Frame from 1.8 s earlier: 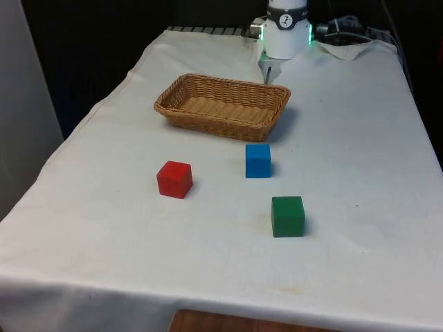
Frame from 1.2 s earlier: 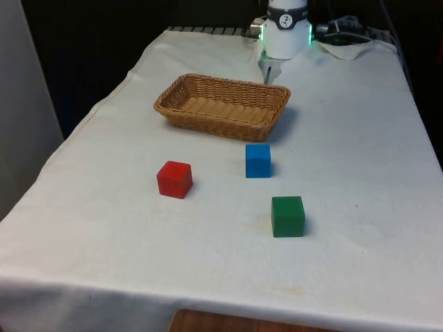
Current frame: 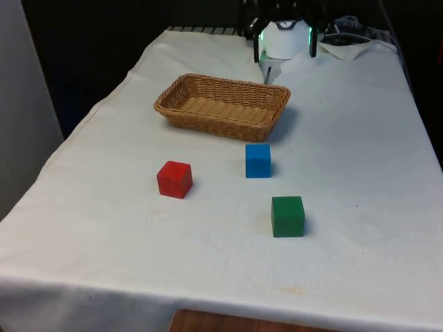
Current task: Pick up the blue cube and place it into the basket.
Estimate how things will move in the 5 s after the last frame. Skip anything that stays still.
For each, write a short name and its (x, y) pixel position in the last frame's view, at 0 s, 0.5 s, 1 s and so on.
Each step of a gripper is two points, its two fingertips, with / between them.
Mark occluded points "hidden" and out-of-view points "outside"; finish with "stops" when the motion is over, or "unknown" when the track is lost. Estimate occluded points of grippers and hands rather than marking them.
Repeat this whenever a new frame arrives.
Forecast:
blue cube: (258, 161) (258, 161) (258, 161) (258, 161) (258, 161) (258, 161) (258, 161) (258, 161) (258, 161) (258, 148) (259, 132)
black robot gripper: (257, 62)/(314, 57) (248, 88)/(302, 84) (239, 111)/(290, 109) (230, 125)/(280, 122) (231, 135)/(280, 133) (234, 146)/(282, 142) (238, 156)/(282, 152) (242, 166)/(277, 163) (244, 174)/(273, 172) (245, 161)/(274, 159) (246, 145)/(276, 143)

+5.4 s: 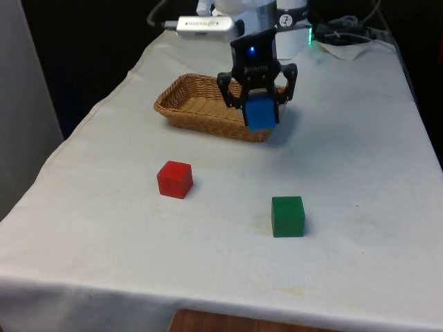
blue cube: (260, 112) (258, 85) (253, 72) (247, 63) (242, 60) (237, 61) (226, 74) (217, 84) (218, 90) (217, 99) (217, 100)
black robot gripper: (246, 126)/(278, 123) (244, 100)/(276, 96) (239, 86)/(270, 82) (235, 77)/(264, 73) (231, 74)/(258, 71) (225, 74)/(251, 73) (214, 85)/(239, 86) (206, 95)/(230, 95) (206, 100)/(230, 101) (205, 109)/(229, 110) (204, 110)/(230, 111)

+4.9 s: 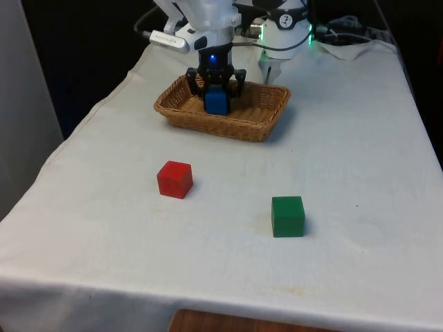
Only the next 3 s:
black robot gripper: (205, 110)/(229, 111) (202, 109)/(233, 110) (202, 99)/(237, 100) (203, 90)/(240, 90) (203, 80)/(243, 80) (196, 76)/(239, 76) (191, 72)/(236, 73)

